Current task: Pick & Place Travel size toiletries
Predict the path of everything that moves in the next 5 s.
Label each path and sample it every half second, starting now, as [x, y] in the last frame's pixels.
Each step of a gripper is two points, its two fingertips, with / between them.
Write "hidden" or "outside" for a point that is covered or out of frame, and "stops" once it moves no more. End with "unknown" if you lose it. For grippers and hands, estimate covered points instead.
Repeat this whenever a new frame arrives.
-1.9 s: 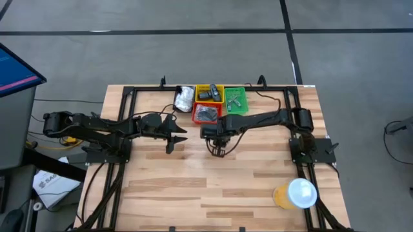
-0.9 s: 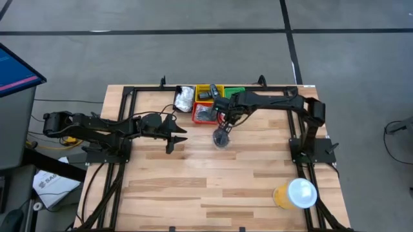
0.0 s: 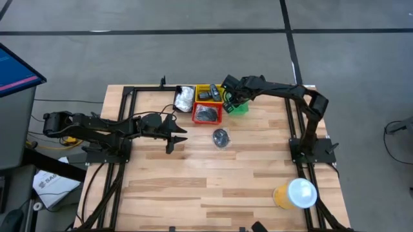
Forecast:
dark round item in plastic wrap: [221, 137] [221, 137] [221, 137] [221, 137] [221, 137] [221, 137] [220, 138] [217, 139] [215, 139] [213, 137] [208, 132]
robot's right gripper: [234, 102]/[236, 101] [236, 99]/[238, 98] [236, 97]/[239, 95] [229, 108]/[234, 104] [228, 126]/[232, 121] [230, 142]/[234, 136] [227, 145]/[231, 138] [226, 147]/[230, 140] [226, 146]/[228, 143] [225, 144]/[225, 144] [218, 138]/[218, 138]

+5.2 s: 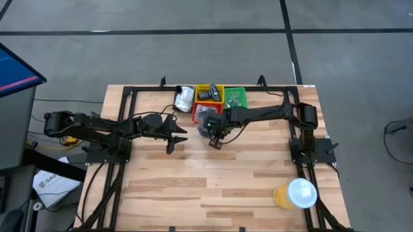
dark round item in plastic wrap: [205, 129] [205, 114] [205, 112] stops
robot's left gripper: [187, 133]/[188, 139] [187, 133]/[188, 139] [187, 133]/[188, 139] [187, 133]/[188, 139] [187, 133]/[188, 139] [188, 133]/[188, 139] [187, 133]/[188, 139] [187, 133]/[188, 139] [188, 133]/[188, 139] [184, 133]/[185, 139] [171, 130]/[170, 136]
robot's right gripper: [216, 134]/[216, 134] [217, 122]/[217, 122] [215, 117]/[215, 117] [215, 116]/[215, 116] [215, 116]/[215, 116] [215, 114]/[215, 114] [215, 116]/[216, 115] [216, 115]/[219, 111] [202, 113]/[204, 109] [206, 123]/[208, 118] [224, 132]/[225, 127]

